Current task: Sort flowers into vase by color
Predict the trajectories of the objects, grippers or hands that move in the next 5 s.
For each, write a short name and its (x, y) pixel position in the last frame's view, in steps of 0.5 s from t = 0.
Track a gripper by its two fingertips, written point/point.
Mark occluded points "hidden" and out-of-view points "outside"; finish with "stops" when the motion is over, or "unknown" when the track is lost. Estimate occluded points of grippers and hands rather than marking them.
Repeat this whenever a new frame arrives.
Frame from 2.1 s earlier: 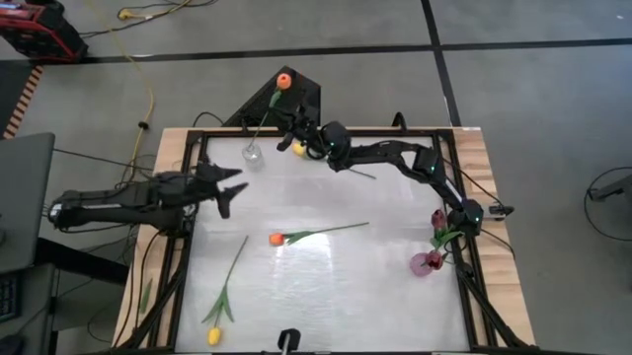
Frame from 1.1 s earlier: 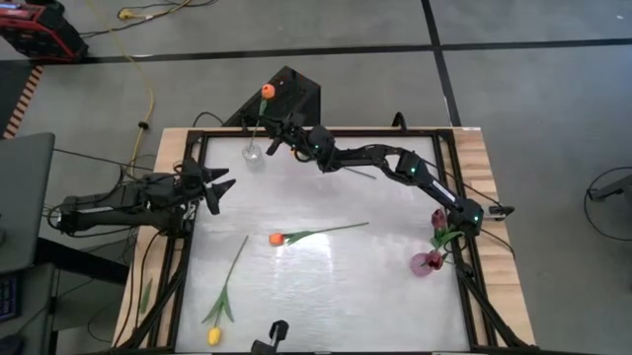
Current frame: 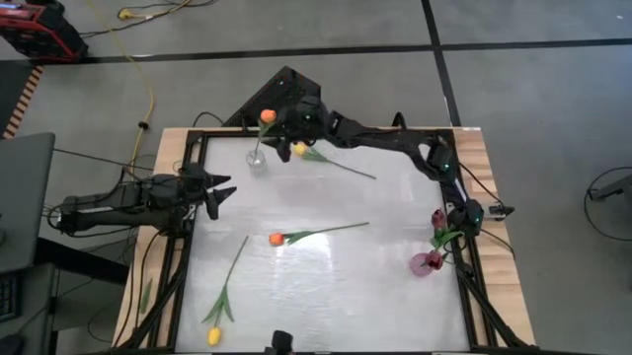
orange tulip: (313, 233) (313, 233) (313, 233) (313, 233) (313, 233) (313, 233) (313, 232) (326, 224) (328, 204) (330, 184) (324, 151)
robot's left gripper: (232, 178)/(237, 188) (245, 200)/(249, 209) (257, 208)/(258, 219) (293, 217)/(294, 230) (317, 227)/(317, 240) (311, 229)/(310, 238) (309, 234)/(309, 234) (327, 226)/(327, 226) (337, 195)/(337, 195) (337, 173)/(337, 173) (329, 125)/(329, 125)
robot's right gripper: (258, 140)/(262, 129) (306, 183)/(307, 168) (327, 225)/(319, 210) (351, 229)/(349, 212) (362, 239)/(360, 221) (371, 253)/(370, 234) (392, 254)/(396, 235) (390, 254)/(393, 235) (391, 261)/(395, 242) stops

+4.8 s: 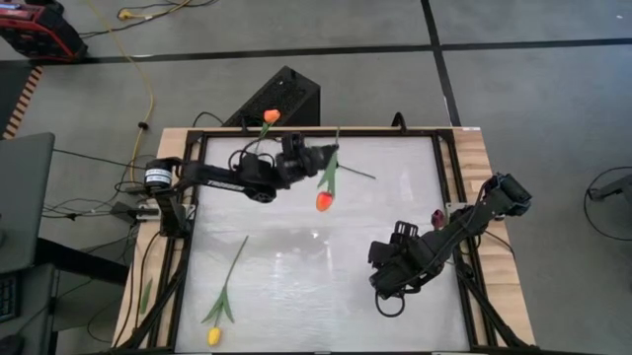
orange tulip: (331, 173) (313, 122) (308, 126) (310, 175) (295, 187) (280, 198) (271, 206) (272, 209) stops
robot's left gripper: (335, 146)/(335, 146) (311, 80)/(311, 80) (313, 88)/(313, 88) (315, 161)/(315, 161) (282, 181)/(282, 181) (277, 192)/(277, 192) (278, 196)/(278, 196) (279, 200)/(279, 200) (279, 202)/(279, 202) (279, 203)/(279, 203) (279, 207)/(279, 207)
robot's right gripper: (389, 265)/(393, 246) (389, 265)/(393, 246) (384, 257)/(388, 238) (368, 220)/(369, 202) (334, 187)/(325, 175) (296, 201)/(286, 190) (287, 187)/(278, 180) (283, 183)/(283, 183) (283, 192)/(280, 189) (285, 196)/(278, 189) (283, 196)/(283, 195)

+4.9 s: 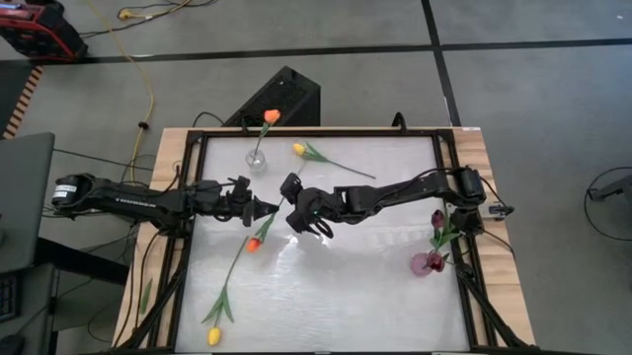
orange tulip: (272, 215) (275, 205) (275, 196) (264, 191) (263, 186) (261, 180) (248, 165) (228, 133) (236, 127) (242, 129) (246, 129)
robot's left gripper: (279, 208)/(279, 208) (274, 192)/(273, 198) (260, 182)/(261, 192) (268, 192)/(268, 202) (277, 192)/(277, 202) (278, 195)/(278, 195) (259, 168)/(259, 168) (239, 135)/(239, 135) (244, 130)/(244, 130) (252, 139)/(252, 139) (249, 143)/(254, 147)
robot's right gripper: (283, 193)/(281, 191) (297, 220)/(296, 220) (283, 204)/(283, 203) (271, 206)/(271, 206) (271, 204)/(271, 204) (271, 209)/(271, 204) (289, 228)/(287, 214) (290, 247)/(287, 233) (291, 251)/(288, 237) (293, 250)/(290, 236) (304, 219)/(304, 207)

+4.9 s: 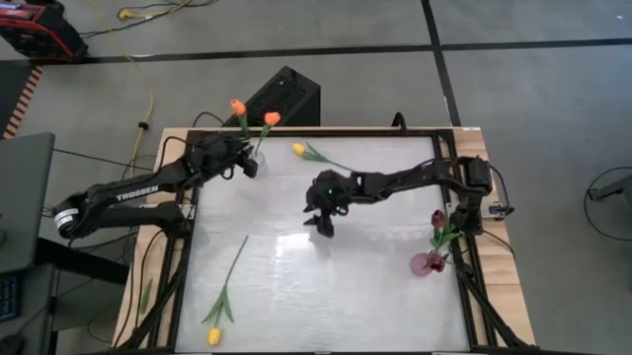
yellow tulip: (329, 161) (329, 161) (329, 161) (322, 164) (305, 173) (267, 204) (258, 206) (259, 205) (257, 202) (257, 192) (231, 167)
robot's left gripper: (249, 143)/(253, 146) (241, 151)/(248, 158) (261, 191)/(263, 200) (261, 198)/(263, 208) (262, 203)/(263, 213) (263, 207)/(262, 218) (268, 207)/(266, 221) (275, 203)/(275, 215) (275, 203)/(275, 204) (273, 193)/(273, 193) (245, 169)/(245, 169)
robot's right gripper: (302, 227)/(302, 214) (314, 188)/(317, 177) (329, 170)/(334, 159) (334, 170)/(337, 165) (318, 171)/(318, 171) (278, 212)/(278, 212) (272, 210)/(272, 209) (271, 210)/(271, 210) (271, 208)/(271, 207) (274, 203)/(274, 195) (293, 208)/(294, 195)

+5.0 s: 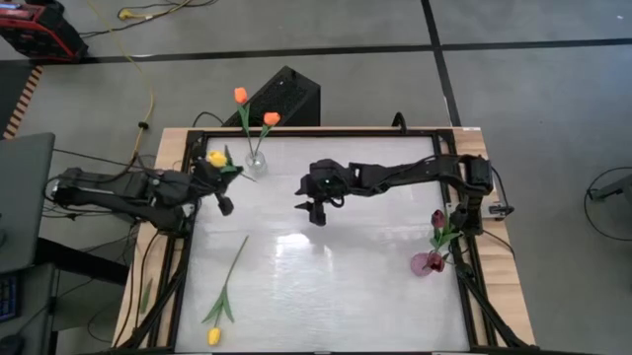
yellow tulip: (231, 167) (226, 143) (230, 141) (233, 139) (233, 142) stops
yellow tulip: (224, 295) (224, 295) (224, 295) (224, 295) (224, 295) (224, 295) (224, 295) (224, 295) (226, 295) (228, 279) (276, 233)
robot's left gripper: (245, 169)/(245, 169) (237, 142)/(237, 142) (241, 135)/(241, 135) (244, 141)/(244, 141) (244, 145)/(248, 148) (227, 167)/(235, 174) (239, 227)/(242, 236) (225, 265)/(230, 274) (224, 280)/(230, 289) (231, 275)/(231, 276) (285, 229)/(285, 229)
robot's right gripper: (293, 208)/(294, 195) (296, 203)/(296, 192) (296, 204)/(296, 193) (300, 203)/(300, 192) (306, 204)/(306, 193) (314, 191)/(315, 180) (312, 217)/(311, 206) (313, 231)/(311, 220) (313, 234)/(311, 222) (313, 234)/(311, 222) (312, 253)/(308, 240)

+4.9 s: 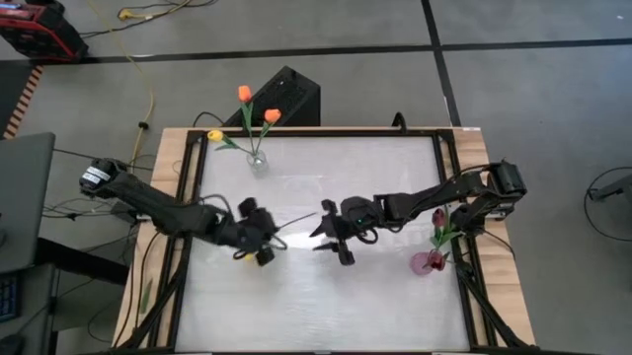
yellow tulip: (274, 233) (288, 233) (294, 233) (293, 232) (298, 247) (302, 269) (289, 255) (265, 219) (268, 213) (271, 207) (275, 201)
robot's left gripper: (277, 232)/(277, 232) (298, 229)/(298, 229) (303, 226)/(303, 226) (303, 226)/(303, 226) (304, 223)/(304, 223) (292, 212)/(291, 220) (282, 214)/(280, 225) (276, 205)/(275, 216) (288, 204)/(287, 216) (288, 209)/(288, 210) (289, 204)/(289, 204)
robot's right gripper: (312, 247)/(309, 235) (311, 247)/(305, 237) (314, 220)/(311, 210) (317, 216)/(317, 215) (322, 231)/(322, 231) (326, 243)/(326, 243) (313, 254)/(313, 253) (294, 216)/(294, 215) (294, 211)/(294, 211) (294, 213)/(294, 211) (295, 220)/(294, 206)

